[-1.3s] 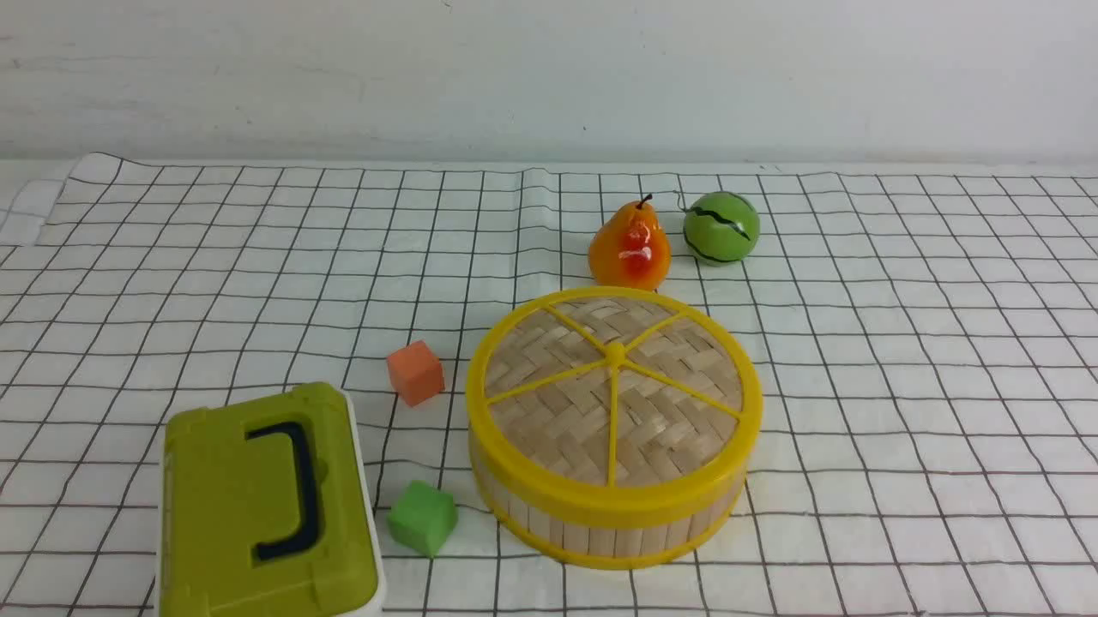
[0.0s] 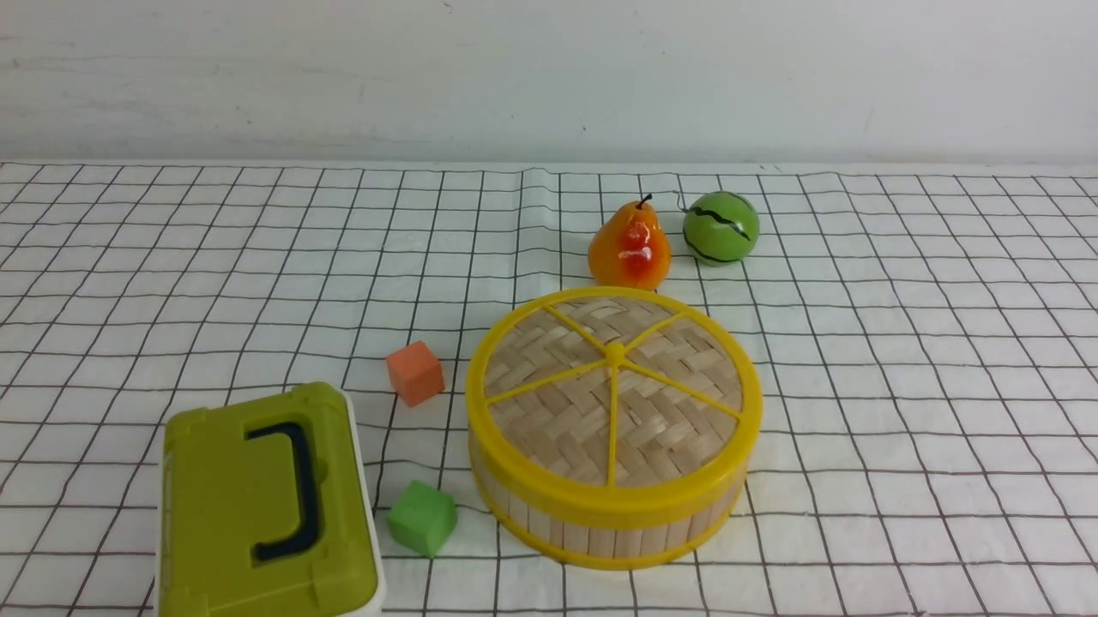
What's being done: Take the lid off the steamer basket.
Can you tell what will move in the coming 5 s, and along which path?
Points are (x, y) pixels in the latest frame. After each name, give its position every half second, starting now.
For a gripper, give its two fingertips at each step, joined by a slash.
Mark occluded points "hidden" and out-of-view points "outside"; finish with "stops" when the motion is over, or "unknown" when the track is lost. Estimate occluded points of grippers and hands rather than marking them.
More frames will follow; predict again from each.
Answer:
woven bamboo steamer lid with yellow rim: (614, 403) (614, 403) (614, 403) (614, 403) (614, 403) (614, 403) (614, 403) (725, 374) (946, 353) (937, 425) (917, 439)
robot's right gripper: outside outside outside outside (853, 355)/(855, 353) (639, 351)/(674, 315) (602, 364)/(628, 342) (656, 289)/(668, 279) (949, 299)/(965, 293) (933, 377)/(947, 373) (906, 391)/(935, 384)

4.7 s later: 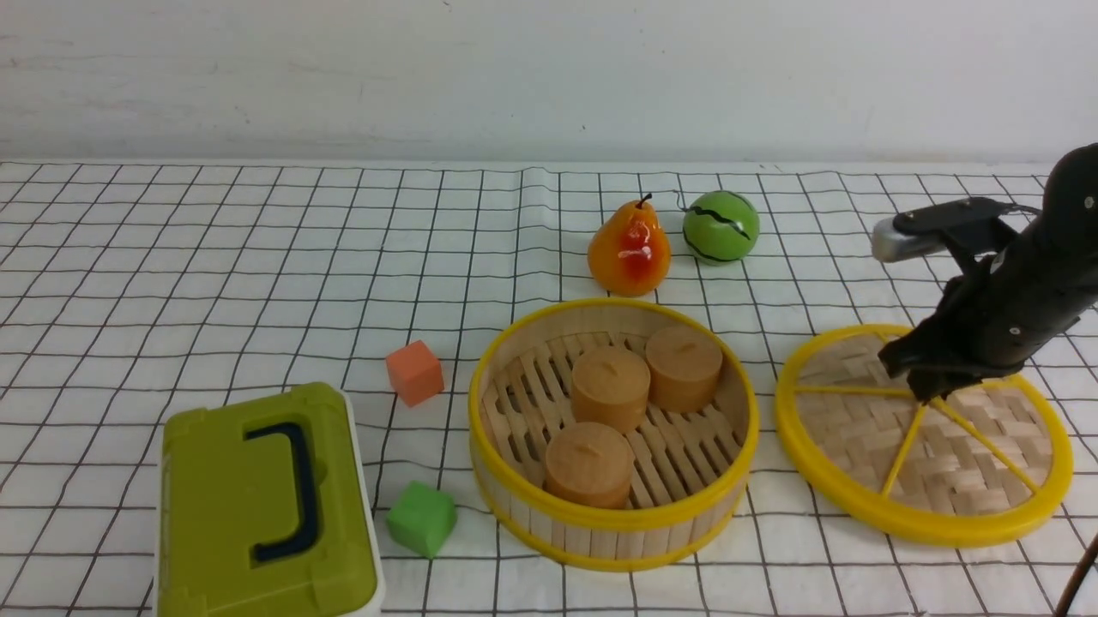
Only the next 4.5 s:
robot's right gripper: (920, 385)/(934, 382) (916, 380)/(953, 372) (1033, 249)/(1034, 249) outside (1093, 425)/(1094, 425) outside outside outside stops

